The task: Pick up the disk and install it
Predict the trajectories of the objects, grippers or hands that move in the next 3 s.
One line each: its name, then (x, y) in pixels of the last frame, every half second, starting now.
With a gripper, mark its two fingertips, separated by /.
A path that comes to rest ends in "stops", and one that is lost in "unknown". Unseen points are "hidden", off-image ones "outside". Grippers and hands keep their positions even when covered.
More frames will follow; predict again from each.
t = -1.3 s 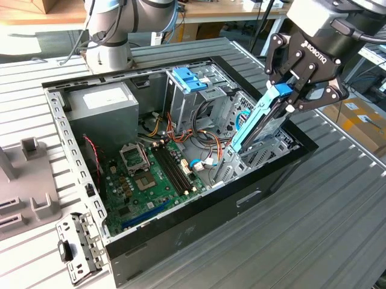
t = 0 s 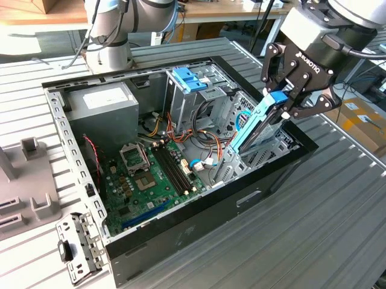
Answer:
hard disk in blue caddy: (265, 125) (264, 126) (263, 127) (256, 138) (241, 158) stops
gripper: (265, 109)/(274, 120) (263, 112)/(273, 123) (263, 112)/(272, 123) (263, 112)/(272, 123) (261, 109)/(275, 126) (262, 110)/(274, 125) (267, 117)/(268, 118)

